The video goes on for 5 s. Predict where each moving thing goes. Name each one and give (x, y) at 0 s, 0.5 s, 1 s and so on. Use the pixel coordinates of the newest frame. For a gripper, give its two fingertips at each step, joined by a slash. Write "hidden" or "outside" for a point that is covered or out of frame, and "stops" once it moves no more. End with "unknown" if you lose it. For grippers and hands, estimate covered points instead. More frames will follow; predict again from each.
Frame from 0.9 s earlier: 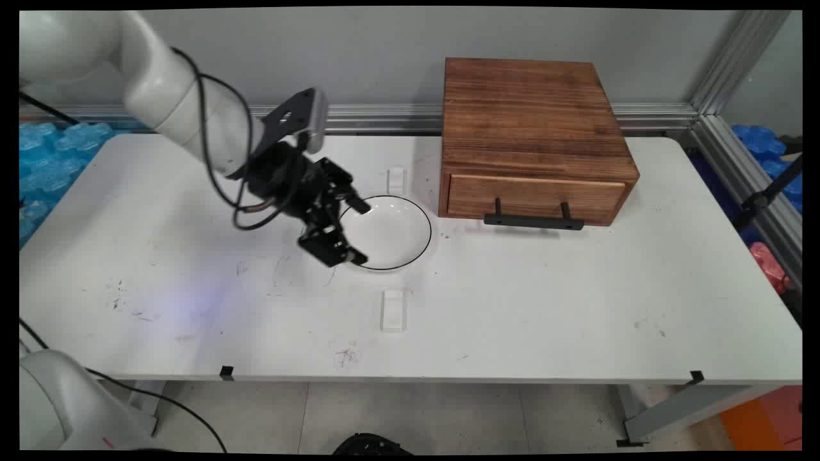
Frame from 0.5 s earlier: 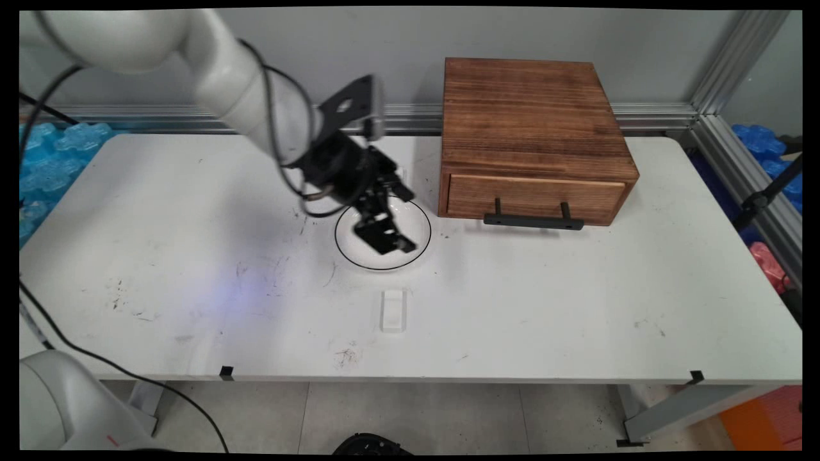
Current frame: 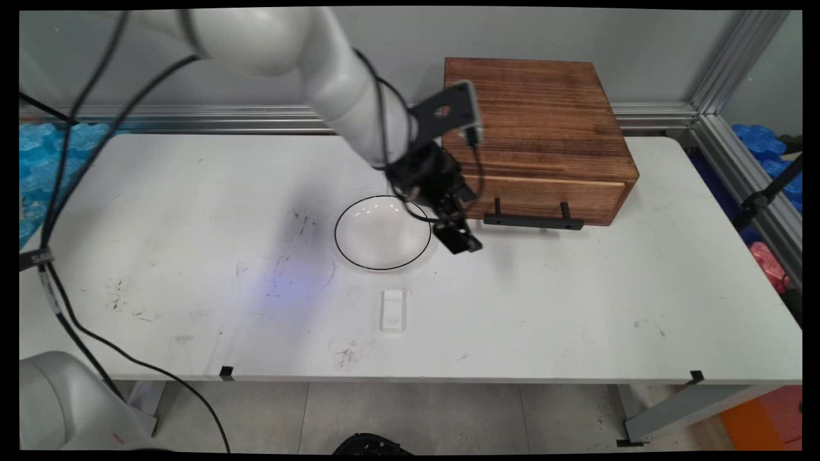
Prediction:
wooden drawer with black handle: (533, 201) (533, 201) (533, 201) (533, 201) (533, 202) (536, 213) (540, 227) (543, 240) (547, 254) (551, 268) (555, 280)
metal utensil: hidden hidden hidden hidden hidden hidden hidden (520, 236) (523, 250) (525, 270) (528, 286)
black robot gripper: (473, 197)/(478, 246) (503, 202)/(509, 249) (517, 206)/(523, 252) (527, 213)/(532, 258) (529, 221)/(534, 269) (530, 238)/(535, 289) (537, 265)/(543, 320) (543, 293)/(551, 352) (551, 320)/(559, 384) (556, 351)/(566, 420) (559, 374)/(569, 446)

